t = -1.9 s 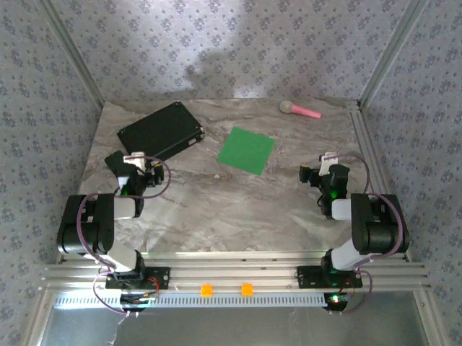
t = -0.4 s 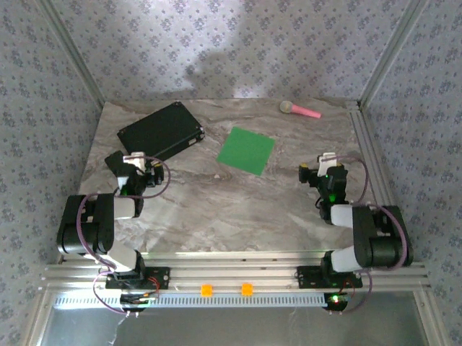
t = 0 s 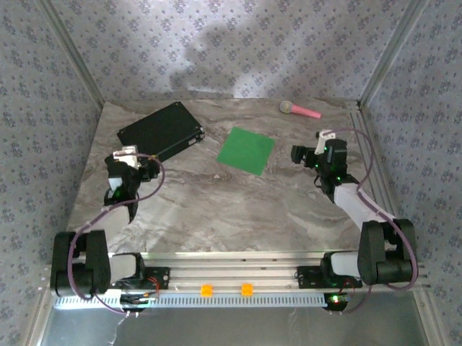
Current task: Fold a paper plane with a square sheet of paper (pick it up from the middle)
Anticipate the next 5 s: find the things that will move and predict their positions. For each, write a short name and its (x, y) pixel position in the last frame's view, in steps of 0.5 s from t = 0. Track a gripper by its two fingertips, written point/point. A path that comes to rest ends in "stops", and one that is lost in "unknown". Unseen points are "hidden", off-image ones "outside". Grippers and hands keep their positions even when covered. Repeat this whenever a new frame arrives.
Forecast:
green square paper: (246, 151) (246, 151) (245, 151) (242, 170) (235, 187) (227, 195) stops
robot's left gripper: (126, 160)/(151, 157) (118, 171)/(140, 159) (136, 178)/(156, 166) (143, 181)/(162, 168) (164, 184)/(184, 174) (178, 189)/(198, 181) (204, 186)/(224, 181) (214, 188)/(236, 185) (215, 191)/(238, 190) stops
robot's right gripper: (297, 147)/(321, 149) (253, 154)/(274, 160) (241, 148)/(259, 156) (238, 167)/(258, 169) (231, 189)/(251, 189) (233, 187)/(252, 192) (276, 177)/(295, 190) (280, 178)/(299, 190) (280, 179)/(299, 192) stops

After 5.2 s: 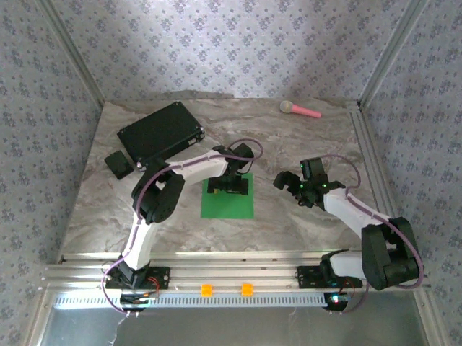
green square paper: (227, 195) (227, 195) (227, 195) (229, 195) (243, 177) (242, 184) (240, 190) (239, 195) (235, 195) (231, 197) (232, 197)
robot's left gripper: (216, 192)/(239, 194) (217, 193)/(239, 194) (217, 193)/(238, 194) (224, 190)/(235, 191) (237, 174)/(246, 173) (238, 181)/(246, 178) (235, 189)/(242, 185) (228, 195)/(237, 190) (215, 195)/(229, 192) stops
robot's right gripper: (279, 183)/(298, 195) (279, 182)/(298, 195) (278, 183)/(298, 195) (278, 179)/(297, 192) (286, 172)/(302, 187) (284, 169)/(300, 184) (275, 174)/(290, 189) (269, 175)/(285, 189) (263, 177)/(280, 190) (255, 181)/(269, 191) (253, 181)/(266, 190)

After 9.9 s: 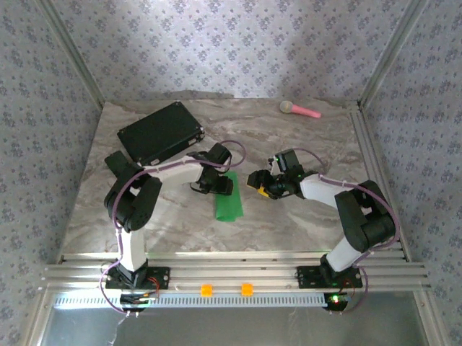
robot's left gripper: (214, 190)/(226, 192) (212, 189)/(226, 192) (212, 190)/(225, 193) (207, 191)/(222, 192) (207, 193)/(222, 191) (212, 192)/(223, 191) (208, 193)/(218, 193) stops
robot's right gripper: (248, 184)/(258, 190) (240, 191)/(243, 193) (235, 192)/(236, 193) (233, 195)/(233, 195) (233, 195)/(233, 196) (233, 194)/(235, 196) (243, 183)/(247, 186) (240, 191)/(244, 193) (234, 190)/(237, 191) (229, 192)/(230, 192) (231, 194)/(231, 194)

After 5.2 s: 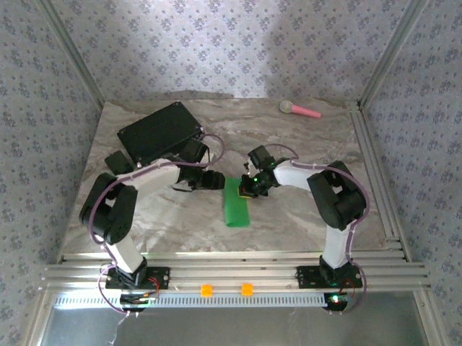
green square paper: (235, 202) (246, 200) (250, 200) (249, 201) stops
robot's left gripper: (208, 186)/(221, 186) (225, 190)/(238, 186) (235, 197)/(247, 193) (235, 202)/(244, 201) (234, 202)/(242, 203) (229, 200)/(237, 201) (230, 201)/(240, 202) stops
robot's right gripper: (241, 195)/(242, 195) (257, 195)/(257, 195) (255, 195)/(256, 195) (252, 194)/(256, 195) (259, 183)/(264, 186) (264, 190)/(269, 193) (265, 190)/(270, 194) (264, 190)/(269, 194) (264, 192)/(267, 194) (255, 193)/(255, 194) (275, 186)/(275, 187)

